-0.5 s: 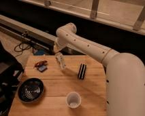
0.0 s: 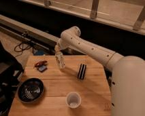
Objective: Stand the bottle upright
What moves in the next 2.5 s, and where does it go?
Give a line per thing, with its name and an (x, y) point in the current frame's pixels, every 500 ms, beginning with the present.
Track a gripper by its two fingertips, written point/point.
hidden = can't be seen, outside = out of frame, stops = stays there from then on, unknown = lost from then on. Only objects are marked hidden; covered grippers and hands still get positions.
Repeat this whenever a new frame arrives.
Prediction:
robot's right gripper: (59, 50)/(59, 49) (59, 50)/(59, 49) (58, 50)/(59, 49) (58, 51)/(59, 50) (56, 52)/(63, 49) (54, 54)/(66, 49)

